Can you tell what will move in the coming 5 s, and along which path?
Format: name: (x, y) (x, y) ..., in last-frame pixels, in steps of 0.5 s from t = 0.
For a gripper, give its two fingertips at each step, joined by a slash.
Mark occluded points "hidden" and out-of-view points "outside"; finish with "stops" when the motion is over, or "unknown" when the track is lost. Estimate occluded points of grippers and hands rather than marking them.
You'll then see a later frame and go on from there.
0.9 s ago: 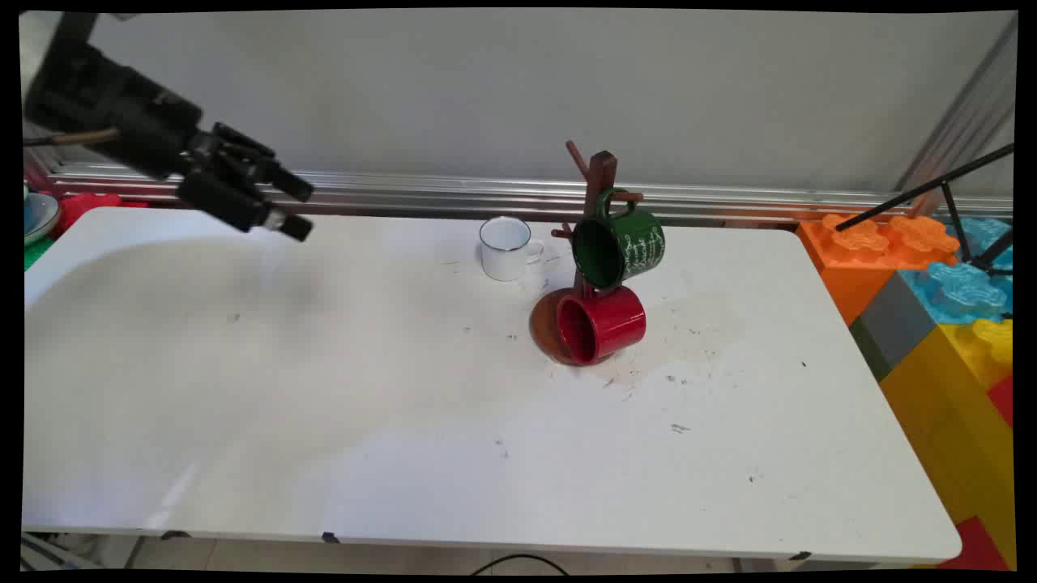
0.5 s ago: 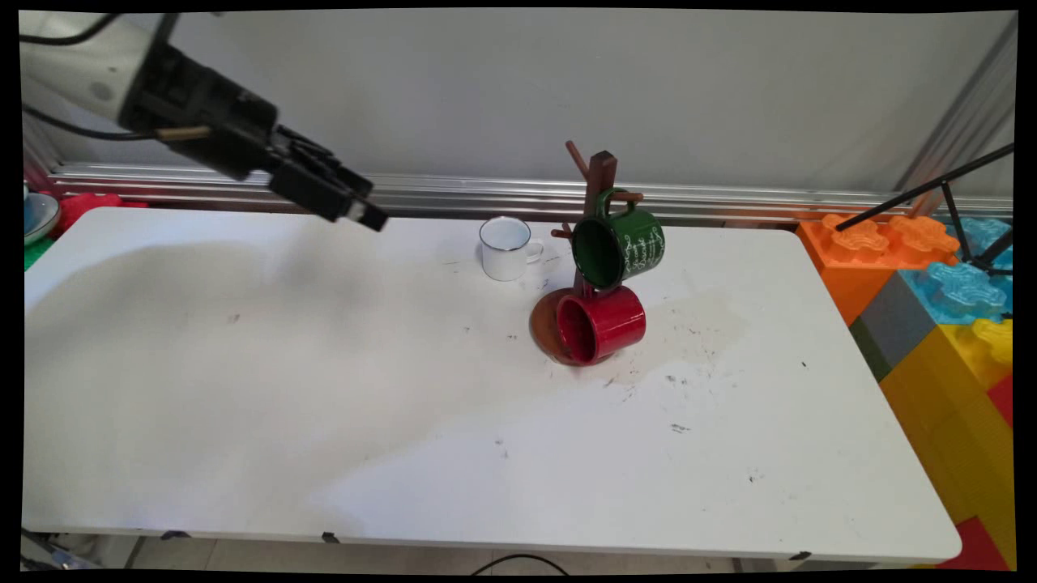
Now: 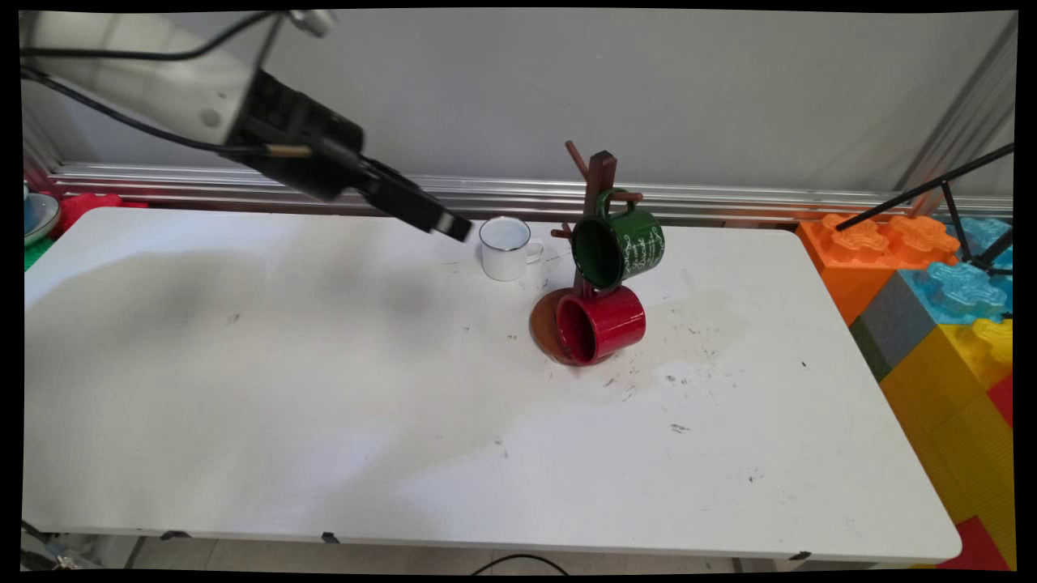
green patterned mug: (617, 245) (617, 245) (617, 245) (617, 245) (617, 244) (619, 242) (614, 237) (616, 239) (634, 241) (630, 250) (596, 253)
robot gripper: (467, 232)/(446, 214) (535, 250)/(517, 238) (586, 267)/(566, 249) (628, 277)/(606, 254) (650, 271)/(626, 249) (643, 262)/(632, 249) (635, 256)/(628, 246) (637, 256)/(630, 247) (655, 259)/(646, 249) (651, 269)/(643, 258) (617, 272)/(611, 261)

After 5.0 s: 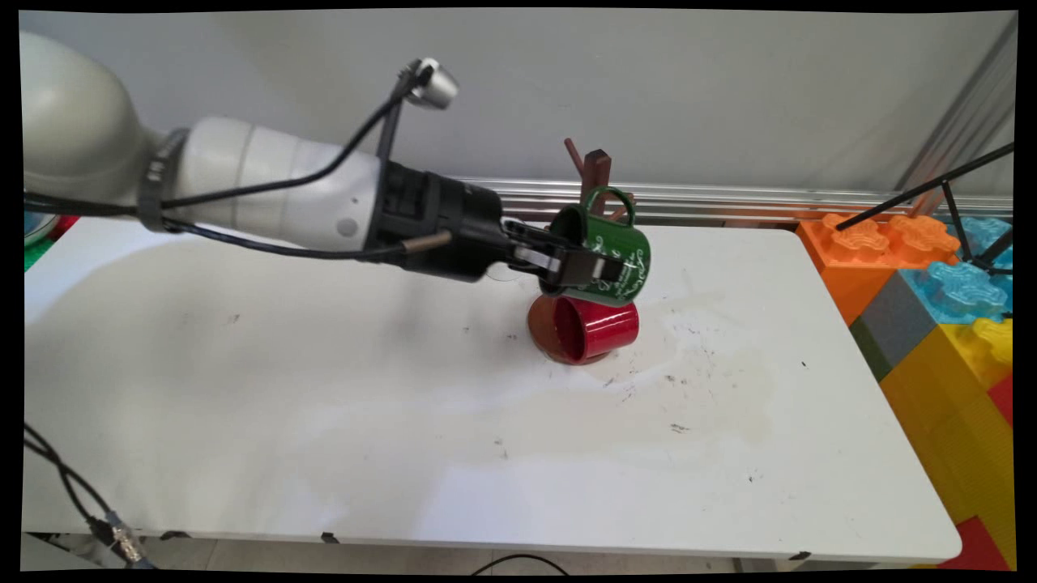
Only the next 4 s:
green patterned mug: (596, 253) (553, 247) (504, 241) (444, 242) (407, 257) (402, 280) (419, 296) (431, 304) (429, 303)
robot gripper: (617, 272)/(611, 261) (564, 269)/(560, 259) (506, 266)/(505, 257) (438, 271)/(440, 263) (401, 287)/(402, 279) (398, 309)/(399, 301) (417, 322)/(418, 314) (430, 332)/(430, 317) (438, 348)/(431, 301)

